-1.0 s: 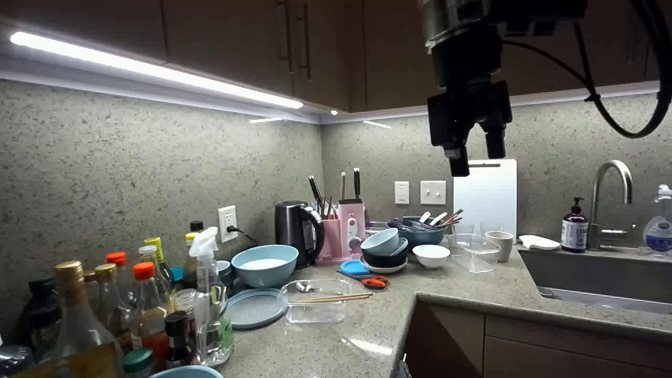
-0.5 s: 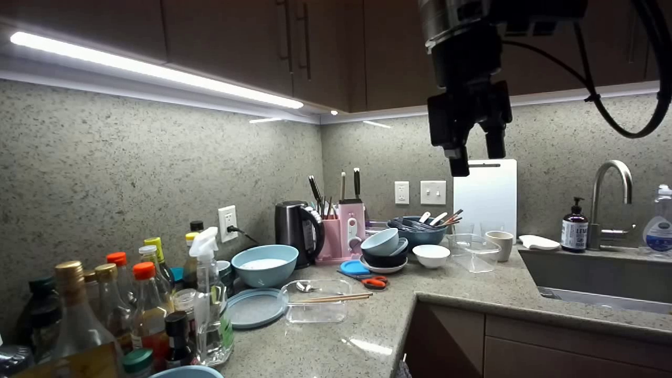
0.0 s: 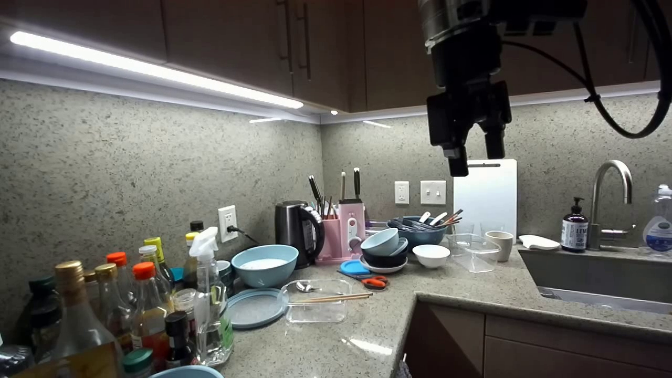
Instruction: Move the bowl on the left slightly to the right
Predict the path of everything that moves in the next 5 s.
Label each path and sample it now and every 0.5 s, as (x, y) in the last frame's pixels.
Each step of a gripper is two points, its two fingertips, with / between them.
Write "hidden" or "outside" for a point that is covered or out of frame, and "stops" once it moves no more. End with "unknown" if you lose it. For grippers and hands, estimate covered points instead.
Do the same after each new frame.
light blue bowl with candies: (181, 377) (181, 377) (181, 377) (181, 377) (181, 377) (181, 377) (181, 377) (181, 377) (182, 377) (192, 377) (226, 363)
small dark bottle with black cap: (181, 354) (181, 354) (181, 354) (181, 354) (181, 354) (181, 354) (181, 354) (181, 354) (181, 354) (185, 349) (194, 340)
gripper: (496, 159)/(462, 175) (381, 194)/(327, 194) (349, 207)/(294, 203) (327, 234)/(280, 241) (299, 269)/(254, 289) (296, 289)/(248, 308) (287, 338)/(238, 363) (272, 347)/(221, 374) (270, 377)/outside outside (273, 336)/(269, 338)

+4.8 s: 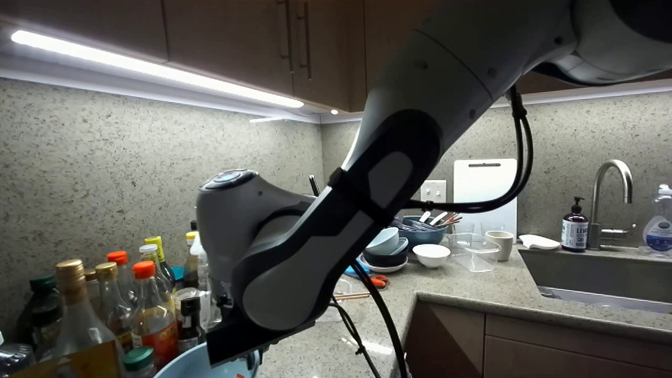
light blue bowl with candies: (205, 377) (258, 341) (267, 352) (272, 359) (290, 347) (295, 340) (297, 341) (300, 344) (304, 347) stops
gripper: (259, 360)/(251, 364) (306, 320)/(303, 320) (322, 334)/(319, 334) (328, 347)/(324, 347) (343, 345)/(339, 345) (347, 330)/(343, 329) (327, 355)/(323, 354) (343, 349)/(339, 349) (357, 347)/(345, 345) (362, 335)/(329, 332) (350, 291)/(304, 288)

